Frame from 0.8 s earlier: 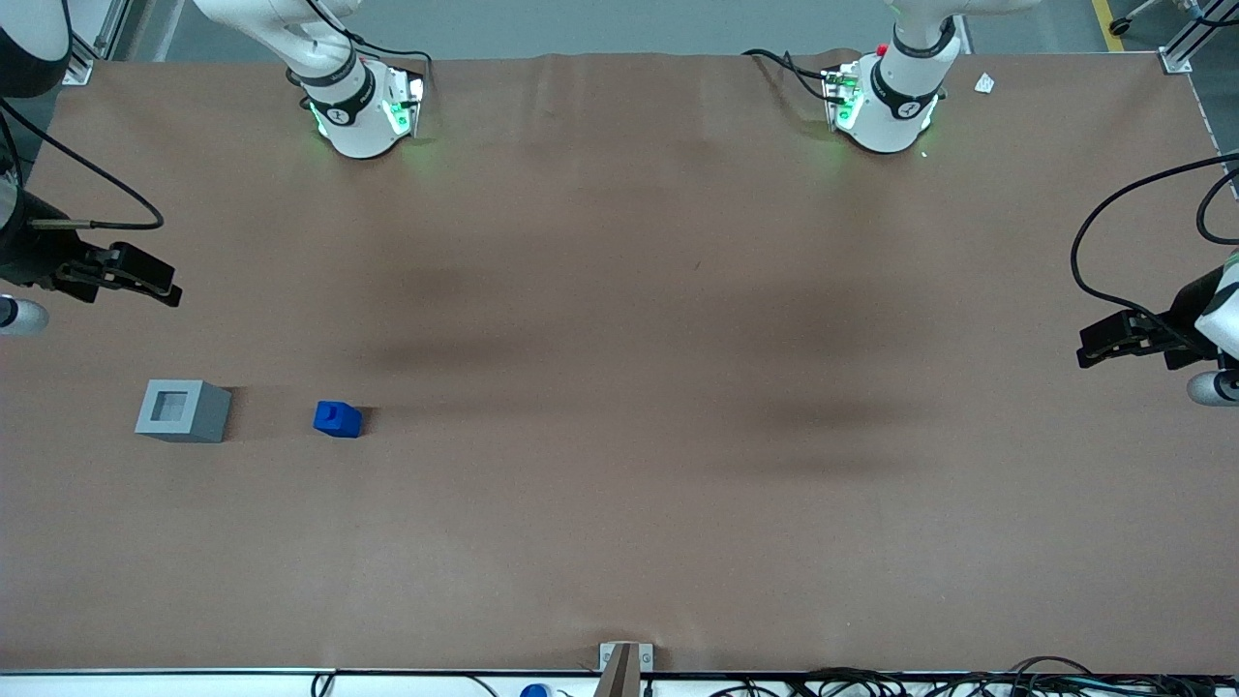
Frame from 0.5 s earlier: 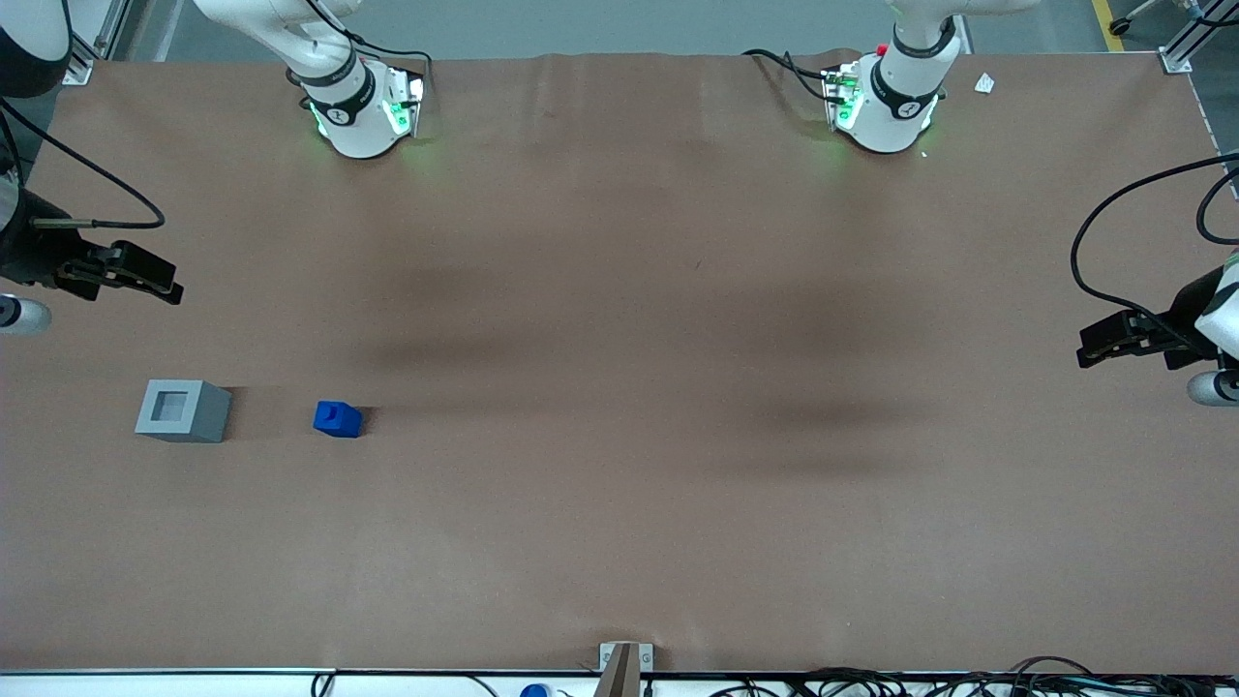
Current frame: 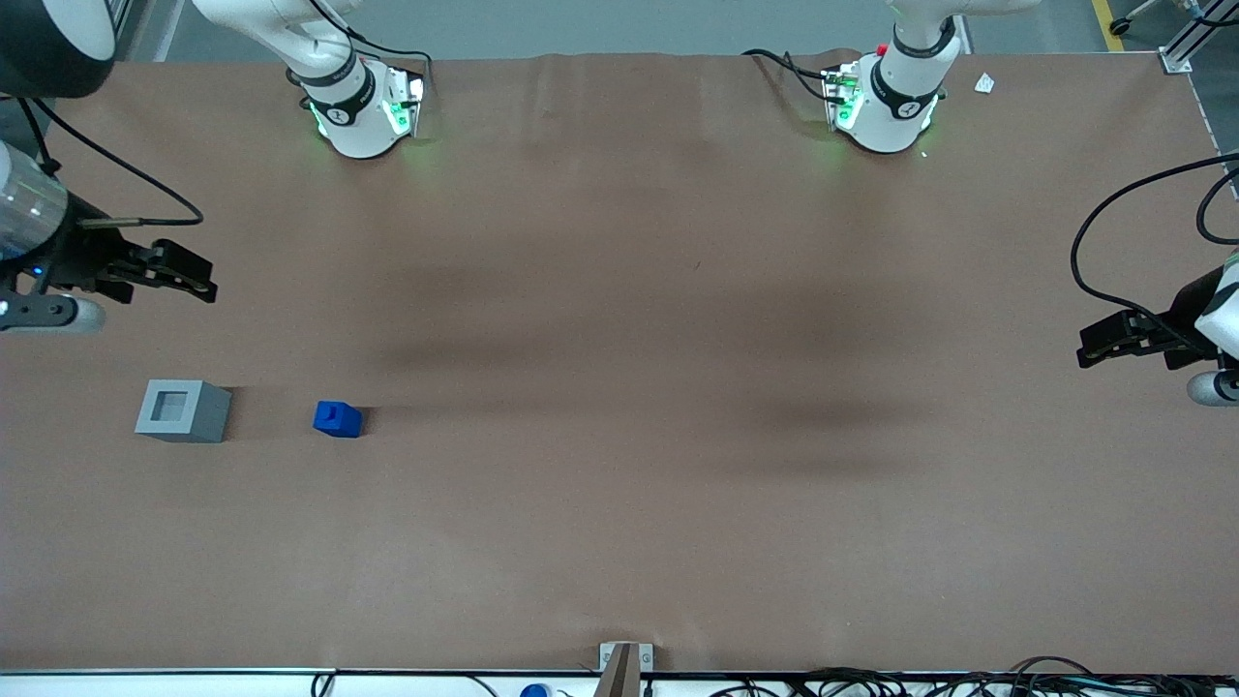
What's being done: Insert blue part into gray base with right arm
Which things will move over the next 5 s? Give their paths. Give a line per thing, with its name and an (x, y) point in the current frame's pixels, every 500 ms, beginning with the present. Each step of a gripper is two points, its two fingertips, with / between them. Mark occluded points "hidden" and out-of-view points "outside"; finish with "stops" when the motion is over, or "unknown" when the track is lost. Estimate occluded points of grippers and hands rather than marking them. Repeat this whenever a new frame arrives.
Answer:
blue block part: (337, 418) (337, 418) (337, 418) (337, 418) (337, 418) (337, 418) (337, 418) (337, 418) (316, 419) (241, 405) (153, 383)
gripper: (138, 298)/(213, 297) (209, 349)/(274, 348) (246, 385)/(303, 386) (281, 419)/(333, 422) (300, 417)/(348, 420) (310, 415)/(351, 418) (315, 416)/(349, 418) (320, 415)/(347, 417) (308, 423)/(335, 425) (217, 398)/(246, 403) (108, 372)/(138, 376)

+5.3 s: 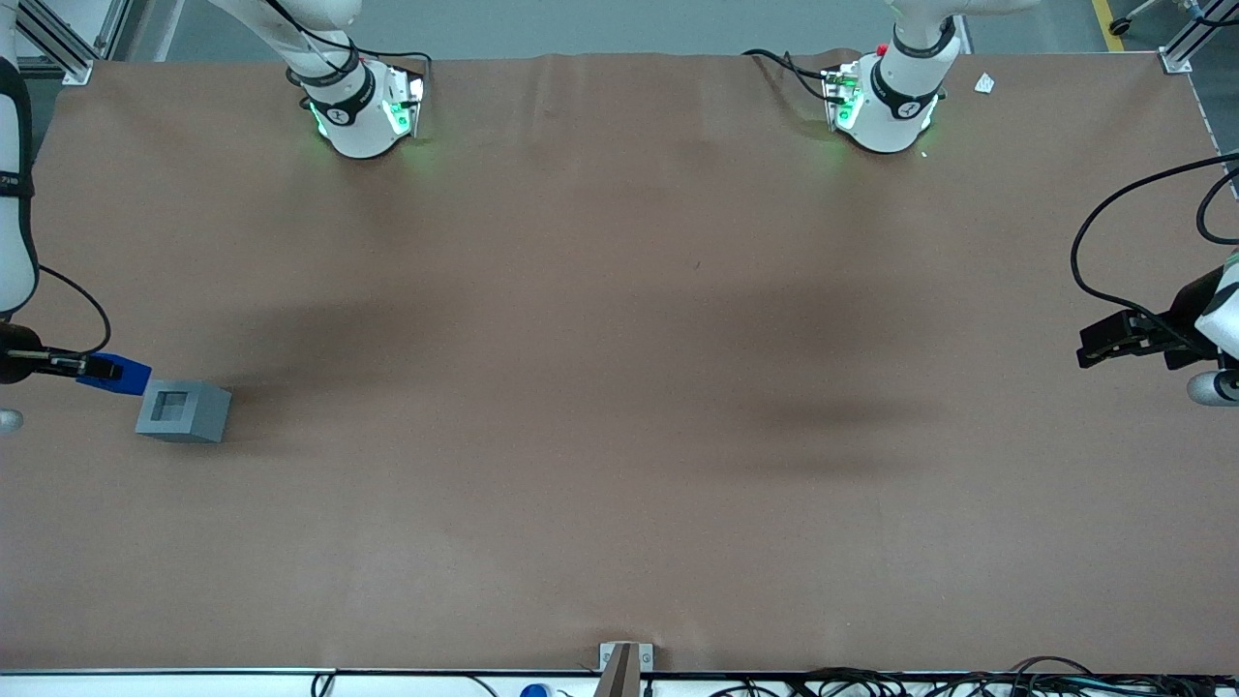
blue block part: (116, 374) (128, 385) (141, 396) (145, 398) (150, 400) stops
gripper: (93, 369)/(123, 373) (118, 383)/(147, 384) (119, 393)/(148, 393) (125, 394)/(154, 394) (126, 397)/(155, 397) (130, 398)/(159, 398) (134, 398)/(163, 398) (138, 399)/(170, 399) (117, 405)/(171, 404) (89, 384)/(152, 381) (63, 343)/(140, 335)

